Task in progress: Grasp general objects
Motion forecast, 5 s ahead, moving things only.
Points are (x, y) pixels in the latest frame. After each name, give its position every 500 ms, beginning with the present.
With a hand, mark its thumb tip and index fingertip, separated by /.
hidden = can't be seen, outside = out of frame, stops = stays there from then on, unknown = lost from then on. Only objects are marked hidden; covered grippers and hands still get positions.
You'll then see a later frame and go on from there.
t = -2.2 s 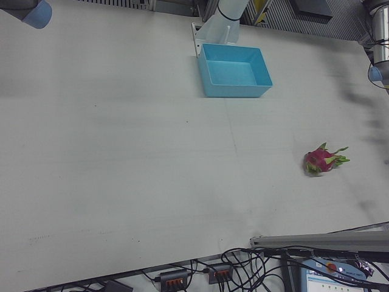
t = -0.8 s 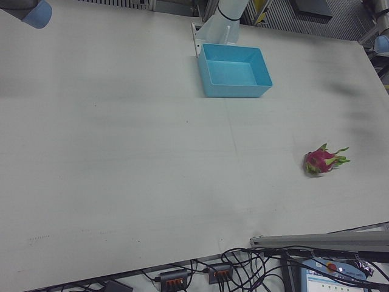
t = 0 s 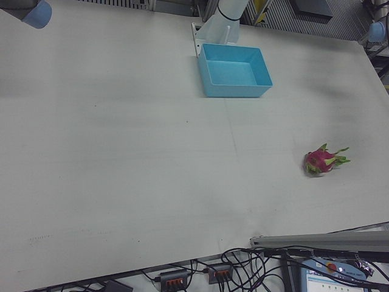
white five-fingered robot hand: outside outside (323, 111)/(337, 141) (310, 119)/(314, 153) (313, 124)/(317, 163) (317, 129)/(324, 173) (313, 133)/(324, 177) (308, 138)/(324, 181) (309, 145)/(332, 187) (308, 144)/(330, 186) (306, 142)/(329, 184)

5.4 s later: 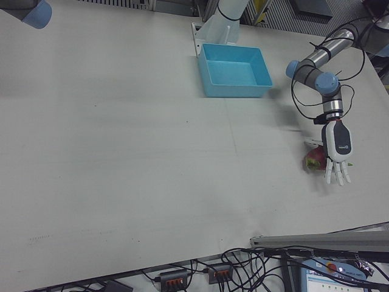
pink dragon fruit: (322, 159) (322, 159) (323, 159) (324, 158) (325, 157) (327, 150) (330, 140) (332, 130) (332, 116) (332, 103) (325, 88)
white five-fingered robot hand: (305, 141)/(328, 183) (306, 142)/(329, 183) (308, 141)/(327, 181) (310, 141)/(325, 178) (312, 140)/(322, 175) (313, 134)/(323, 167) (314, 125)/(326, 158) (315, 115)/(327, 145) (320, 104)/(324, 126) (324, 93)/(321, 107) (319, 79)/(313, 85)

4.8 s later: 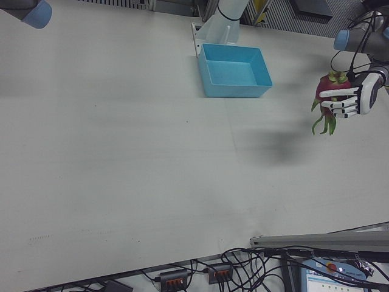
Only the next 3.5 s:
pink dragon fruit: (332, 96) (314, 77) (296, 58) (281, 49) (266, 39) (257, 45) (251, 59) (245, 72)
white five-fingered robot hand: (326, 86)/(320, 95) (309, 69)/(302, 71) (291, 53)/(285, 47) (276, 45)/(270, 36) (260, 37)/(255, 25) (252, 35)/(249, 20) (247, 36)/(248, 18) (243, 37)/(246, 16)

